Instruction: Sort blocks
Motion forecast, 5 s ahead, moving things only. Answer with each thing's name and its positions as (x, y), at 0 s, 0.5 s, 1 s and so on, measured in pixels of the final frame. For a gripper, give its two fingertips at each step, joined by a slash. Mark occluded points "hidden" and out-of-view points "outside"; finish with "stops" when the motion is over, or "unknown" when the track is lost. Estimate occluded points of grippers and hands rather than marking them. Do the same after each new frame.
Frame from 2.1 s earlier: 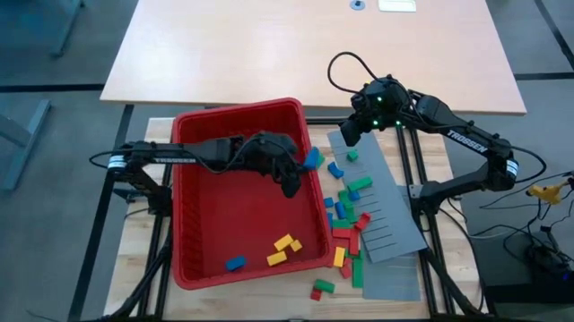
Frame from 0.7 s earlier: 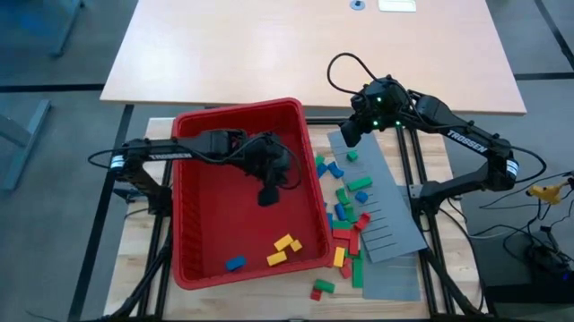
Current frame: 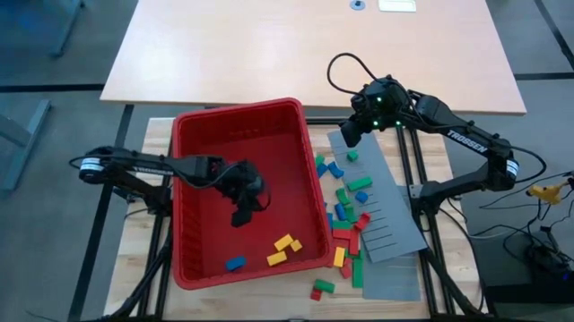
yellow rectangular block: (283, 242) (283, 242) (283, 242) (283, 242) (283, 242) (285, 241) (285, 228) (283, 220) (281, 212) (280, 199) (300, 178)
yellow rectangular block: (276, 259) (276, 259) (276, 259) (276, 259) (276, 259) (278, 258) (279, 248) stops
small yellow cube: (296, 245) (296, 245) (296, 245) (296, 245) (296, 245) (297, 244) (298, 236) stops
left gripper: (257, 202)/(261, 185) (263, 219)/(269, 204) (270, 232)/(276, 218) (277, 240)/(284, 227) (280, 244)/(286, 230) (281, 245)/(285, 232) (283, 234)/(283, 223) (283, 225)/(282, 215) (281, 218)/(280, 207) (280, 205)/(279, 195) (298, 187)/(295, 177)

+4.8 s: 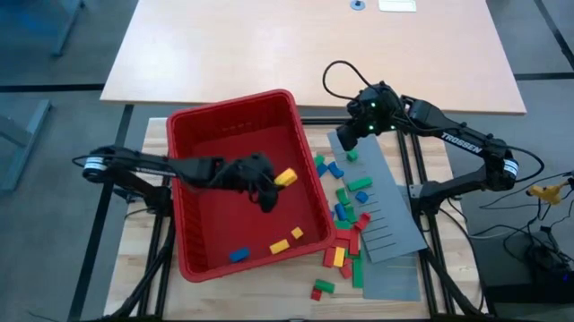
yellow rectangular block: (285, 178) (323, 179) (339, 195) (351, 215) (362, 234) stops
left gripper: (283, 186)/(280, 178) (320, 188)/(317, 176) (316, 190)/(315, 177) (303, 192)/(303, 177) (289, 195)/(291, 178) (266, 214)/(272, 199) (243, 233)/(253, 219) (240, 237)/(250, 224) (241, 237)/(251, 224) (241, 238)/(252, 225) (237, 247)/(250, 238)

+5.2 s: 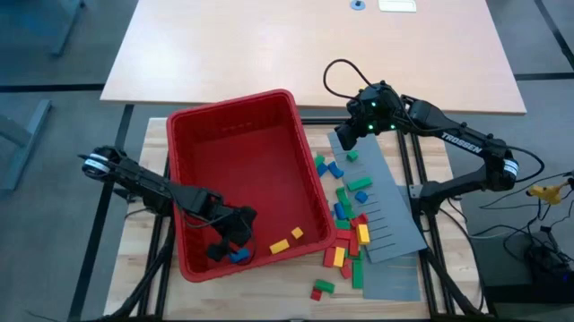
left gripper: (235, 252)/(248, 244) (235, 254)/(249, 247) (235, 256)/(250, 249) (234, 244)/(247, 233) (233, 229)/(244, 212) (227, 228)/(235, 209) (221, 240)/(229, 223) (229, 259)/(244, 246) (231, 261)/(244, 249) (230, 265)/(243, 253) (230, 270)/(241, 258)
right gripper: (338, 127)/(346, 137) (338, 128)/(346, 138) (338, 129)/(346, 138) (333, 136)/(340, 144) (327, 145)/(333, 150) (319, 169)/(325, 172) (311, 199)/(319, 201) (312, 211)/(322, 213) (309, 213)/(318, 225) (305, 222)/(316, 235) (303, 232)/(315, 245)

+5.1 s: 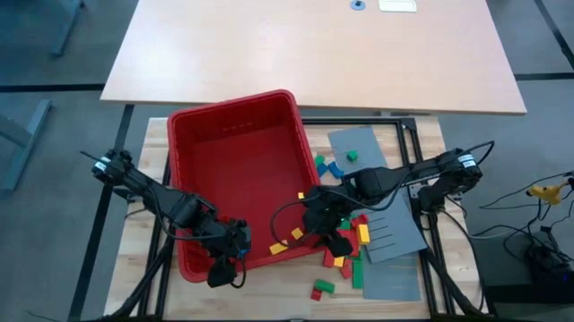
yellow rectangular block: (279, 246) (279, 246) (279, 246) (278, 246) (278, 246) hidden hidden hidden (263, 157) (262, 145) (260, 136)
small yellow cube: (297, 233) (297, 233) (297, 233) (296, 233) (295, 233) hidden hidden hidden (287, 175) (278, 153) (270, 135)
blue rectangular block: (241, 250) hidden hidden hidden hidden hidden hidden hidden hidden hidden (226, 227)
left gripper: (230, 271)/(240, 259) (234, 270)/(239, 261) (235, 268)/(239, 262) (235, 267)/(239, 262) (235, 267)/(239, 262) (225, 250)/(226, 240) (218, 233)/(216, 221) (222, 224)/(217, 209) (221, 218)/(216, 203) (220, 234)/(220, 221) (219, 249)/(223, 238)
right gripper: (302, 234)/(315, 247) (306, 237)/(317, 250) (308, 240)/(316, 251) (309, 244)/(315, 253) (309, 245)/(315, 254) (307, 225)/(312, 235) (306, 206)/(309, 218) (314, 189)/(317, 202) (314, 184)/(316, 198) (310, 180)/(314, 193) (306, 173)/(311, 185)

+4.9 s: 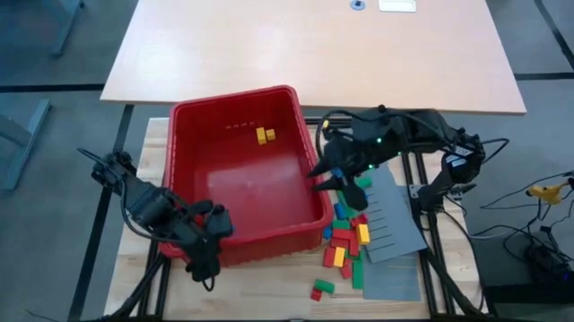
left gripper: (219, 246)/(222, 235) (218, 258)/(223, 247) (219, 254)/(228, 238) (239, 206)/(244, 186) (260, 150)/(254, 134) (267, 137)/(258, 124) (272, 141)/(261, 130) (270, 141)/(256, 136) (270, 141)/(256, 138) stops
right gripper: (307, 176)/(312, 189) (306, 164)/(310, 176) (307, 155)/(310, 168) (310, 145)/(311, 157) (310, 142)/(310, 153) (310, 141)/(310, 153) (309, 141)/(309, 153) (310, 143)/(309, 155) stops

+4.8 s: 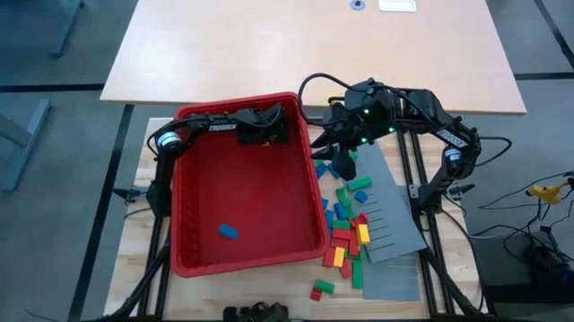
yellow rectangular block: (265, 138) (265, 139) (275, 130) (289, 143) (303, 157) (302, 165) (301, 168) (309, 169) (328, 178) hidden hidden
left gripper: (271, 140)/(260, 138) (272, 140)/(261, 139) (281, 133)/(273, 125) (292, 148)/(285, 139) (302, 163)/(298, 153) (301, 171)/(297, 161) (300, 175)/(297, 164) (300, 178)/(294, 162) (295, 181)/(289, 158) (293, 182)/(286, 159) (291, 184)/(284, 161)
right gripper: (310, 146)/(310, 157) (310, 149)/(310, 159) (312, 148)/(311, 158) (317, 140)/(317, 151) (323, 132)/(323, 144) (309, 149)/(309, 164) (304, 154)/(303, 170) (312, 156)/(310, 171) (328, 166)/(327, 179) (330, 170)/(332, 183) (333, 169)/(335, 185)

